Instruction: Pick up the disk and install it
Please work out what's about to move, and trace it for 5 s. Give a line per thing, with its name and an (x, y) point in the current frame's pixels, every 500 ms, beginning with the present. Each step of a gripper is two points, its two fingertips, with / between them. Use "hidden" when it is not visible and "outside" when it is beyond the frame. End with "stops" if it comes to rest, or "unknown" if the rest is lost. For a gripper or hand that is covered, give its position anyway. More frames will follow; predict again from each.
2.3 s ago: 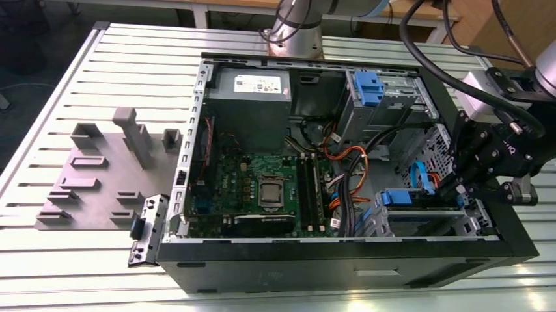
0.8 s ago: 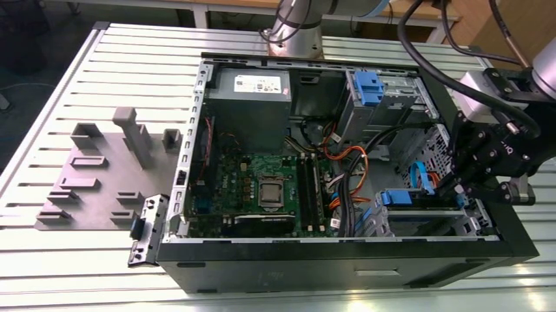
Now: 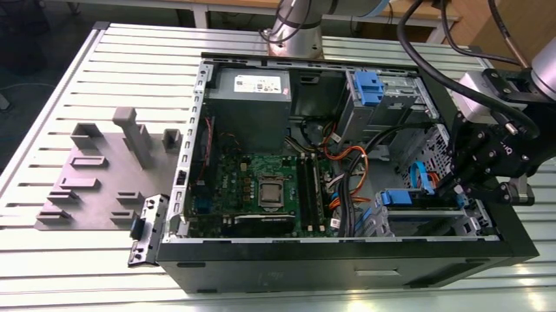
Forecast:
gripper: (448, 190)/(450, 194) (447, 191)/(449, 195) (446, 191)/(448, 195) (446, 192)/(448, 196) (446, 192)/(447, 196) (446, 192)/(447, 196) (444, 189)/(449, 199) (442, 182)/(453, 206) (442, 179)/(455, 207) (446, 174)/(459, 203) (449, 171)/(463, 200)

